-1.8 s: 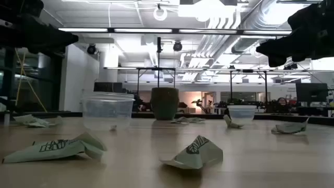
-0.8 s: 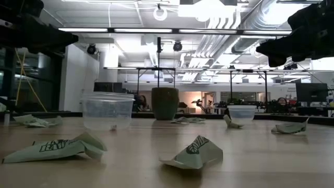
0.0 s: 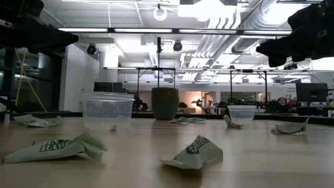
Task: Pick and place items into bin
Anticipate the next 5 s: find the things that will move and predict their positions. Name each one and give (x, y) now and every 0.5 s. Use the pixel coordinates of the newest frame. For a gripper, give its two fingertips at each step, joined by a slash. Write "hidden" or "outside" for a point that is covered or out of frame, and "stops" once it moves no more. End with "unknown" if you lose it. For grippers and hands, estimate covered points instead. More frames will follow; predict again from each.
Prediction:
crumpled green sweetener packet: (233, 122) (233, 122) (233, 122) (233, 122) (233, 122) (233, 122) (233, 122) (233, 122) (233, 123) (234, 123) (229, 110)
robot's right gripper: (261, 47)/(257, 49) (261, 47)/(257, 49) (261, 47)/(257, 49) (261, 47)/(257, 49) (253, 41)/(251, 44) (239, 47)/(234, 52) (240, 91)/(233, 93) (237, 107)/(227, 108) (230, 127)/(224, 125) (225, 129)/(223, 128) (212, 103)/(212, 103)

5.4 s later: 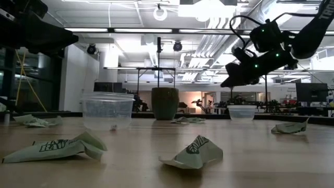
crumpled green sweetener packet: (229, 85) (239, 89) (236, 99) (238, 108) (239, 115) stops
crumpled green sweetener packet: (196, 120) (196, 120) (196, 120) (196, 120) (196, 120) (196, 120) (196, 120) (196, 120) (208, 103) (231, 98) (241, 108)
robot's right gripper: (221, 86)/(221, 86) (234, 90)/(234, 90) (230, 99)/(230, 99) (230, 103)/(234, 103) (203, 78)/(202, 83) (205, 95)/(202, 95) (196, 110)/(195, 108) (192, 123)/(192, 121) (201, 110)/(201, 110) (234, 95)/(234, 95) (237, 98)/(238, 98)

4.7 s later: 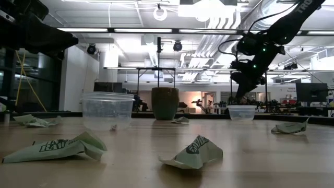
crumpled green sweetener packet: (240, 98) (242, 114) stops
crumpled green sweetener packet: (180, 120) (180, 120) (180, 120) (180, 120) (180, 120) (180, 120) (180, 120) (186, 117) (218, 102) (237, 100) (241, 111)
robot's right gripper: (237, 98)/(237, 97) (235, 98)/(238, 98) (204, 82)/(201, 83) (188, 108)/(185, 107) (185, 116)/(183, 114) (185, 115)/(183, 114) (184, 118)/(182, 116) (183, 120)/(182, 120) (215, 93)/(215, 93) (241, 100)/(241, 100) (229, 97)/(231, 97)

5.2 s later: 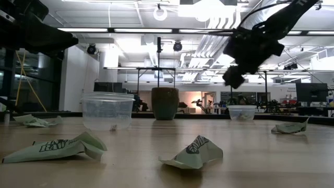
crumpled green sweetener packet: (291, 127) (291, 127) (291, 127) (291, 127) (292, 127) (289, 125) (266, 117) (249, 105) (240, 99) (241, 105) (242, 111)
robot's right gripper: (232, 75)/(225, 83) (288, 98)/(270, 107) (294, 106)/(274, 110) (293, 120)/(276, 122) (294, 121)/(280, 123) (293, 134)/(283, 135) (254, 118)/(254, 118) (234, 94)/(234, 94) (237, 98)/(237, 98) (227, 92)/(231, 92) (229, 51)/(227, 56)

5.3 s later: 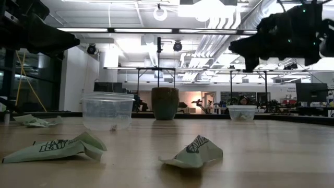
crumpled green sweetener packet: (116, 119) (116, 119) (116, 119) (116, 119) (116, 119) (116, 119) (116, 119) (116, 119) (121, 106) (122, 78) (115, 89)
robot's left gripper: (80, 43)/(74, 37) (80, 43)/(74, 37) (80, 43)/(74, 37) (88, 43)/(87, 33) (108, 60)/(109, 55) (131, 91)/(133, 85) (127, 113)/(129, 110) (126, 121)/(128, 119) (130, 116)/(130, 115) (135, 67)/(133, 65) (123, 84)/(117, 81)
robot's right gripper: (230, 44)/(229, 47) (244, 41)/(243, 42) (248, 57)/(248, 57) (248, 62)/(249, 62) (248, 64)/(248, 64) (249, 68)/(249, 68) (250, 72)/(250, 72) stops

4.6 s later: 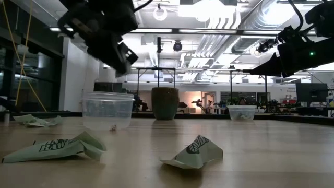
crumpled green sweetener packet: (122, 72) (114, 94) (106, 116) (103, 125) (103, 125) (103, 125) (103, 125) (103, 125) (105, 125) stops
crumpled green sweetener packet: (47, 122) (47, 122) (47, 122) (47, 123) (57, 123) (72, 124) (87, 124) (87, 124) (89, 124) (91, 124) (92, 124)
robot's left gripper: (128, 71)/(126, 69) (119, 87)/(112, 83) (73, 95)/(68, 90) (61, 120)/(53, 119) (57, 124)/(53, 124) (82, 94)/(81, 94) (95, 62)/(93, 61) (94, 98)/(86, 96) (98, 112)/(91, 111) (98, 124)/(91, 125) (82, 123)/(80, 123)

